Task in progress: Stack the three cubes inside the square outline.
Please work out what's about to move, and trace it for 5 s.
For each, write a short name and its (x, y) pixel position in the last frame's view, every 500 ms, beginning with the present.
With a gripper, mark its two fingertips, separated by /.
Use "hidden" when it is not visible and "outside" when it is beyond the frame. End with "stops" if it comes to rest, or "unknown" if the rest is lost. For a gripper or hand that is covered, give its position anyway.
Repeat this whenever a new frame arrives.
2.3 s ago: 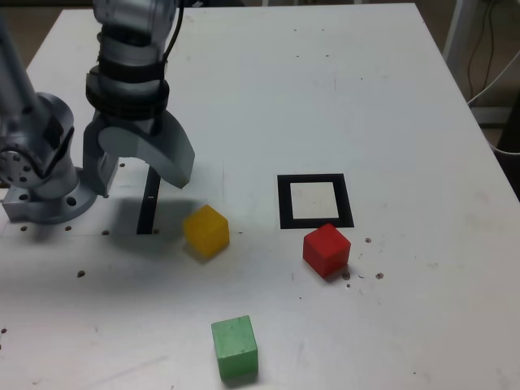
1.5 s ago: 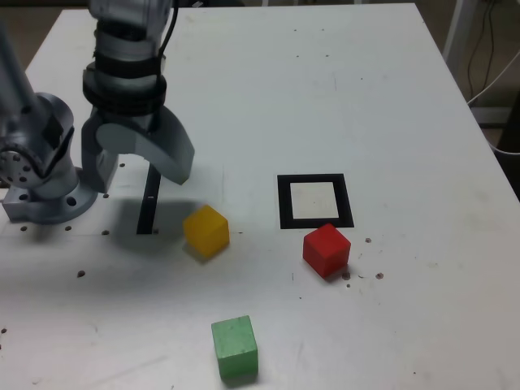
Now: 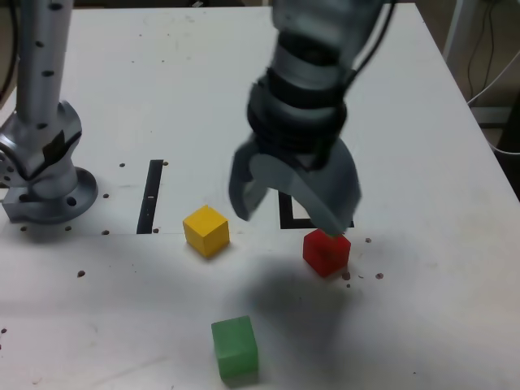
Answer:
red cube: (327, 251) (327, 251) (327, 251) (327, 251) (327, 251) (327, 251) (325, 250) (320, 246) (315, 231) (312, 182) (310, 173)
gripper: (332, 246)/(256, 206) (354, 262)/(282, 216) (371, 270)/(305, 215) (363, 270)/(301, 213) (358, 294)/(303, 238) (348, 289)/(306, 247) (327, 266)/(308, 247) (328, 267)/(308, 249) (321, 243)/(299, 227) (322, 193)/(297, 184) (314, 191)/(291, 184)

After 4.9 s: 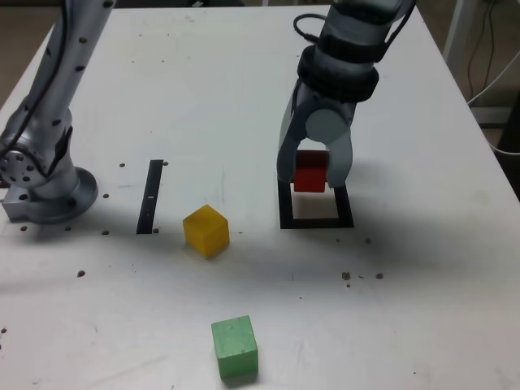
red cube: (310, 171) (310, 178) (310, 186) (310, 193) stops
gripper: (317, 185)/(294, 178) (316, 203)/(290, 195) (352, 216)/(286, 196) (349, 178)/(279, 163) (312, 164)/(241, 149) (247, 198)/(176, 179) (243, 208)/(172, 187) (230, 226)/(169, 187) (227, 231)/(171, 187) (231, 251)/(177, 204) (232, 264)/(186, 222)

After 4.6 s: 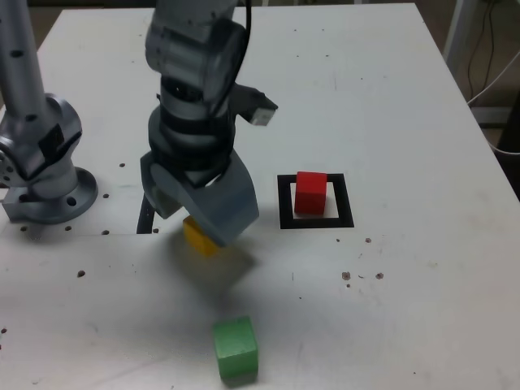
yellow cube: (206, 232) (206, 232) (204, 231) (201, 231) (210, 202) (248, 176) (289, 168) (305, 163) (308, 165) (309, 168) (310, 170)
gripper: (233, 254)/(180, 208) (229, 262)/(186, 224) (213, 246)/(194, 230) (212, 245)/(193, 230) (223, 219)/(202, 204) (265, 193)/(239, 182) (301, 181)/(275, 174) (315, 178)/(290, 172) (315, 178)/(291, 173) (316, 183)/(291, 177) (354, 193)/(288, 175)

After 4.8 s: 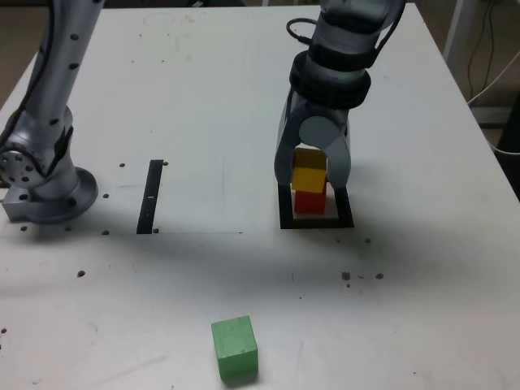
gripper: (352, 192)/(289, 175) (355, 193)/(287, 175) (343, 157)/(268, 142) (322, 160)/(247, 142) (300, 216)/(220, 185) (285, 279)/(204, 236) (278, 337)/(197, 284) (278, 350)/(200, 290) (273, 374)/(219, 291) (269, 369)/(219, 286) outside/(219, 306)

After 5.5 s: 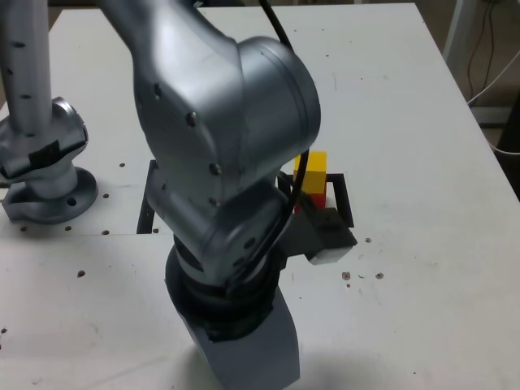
green cube: hidden hidden hidden hidden (231, 296) (255, 222) (280, 170) (301, 151) (312, 147) stops
gripper: outside/(221, 322) (242, 360)/(221, 325) (240, 347)/(223, 318) (239, 343)/(222, 314) (250, 305)/(228, 279) (278, 223)/(249, 205) (300, 175)/(269, 165) (320, 162)/(291, 154) (326, 151)/(298, 144) (324, 151)/(297, 144) (361, 162)/(290, 141)

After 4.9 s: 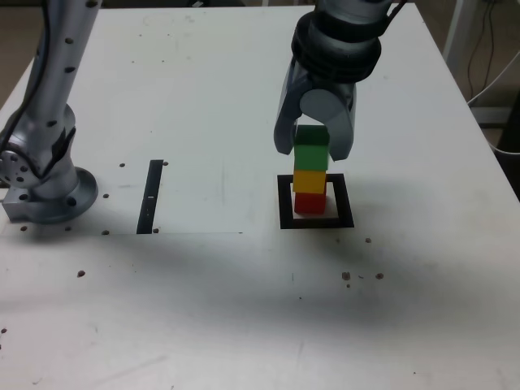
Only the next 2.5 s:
gripper: (359, 161)/(291, 142) (359, 160)/(287, 139) (362, 128)/(285, 111) (321, 121)/(245, 103) (228, 147)/(154, 126) (195, 191)/(125, 172)

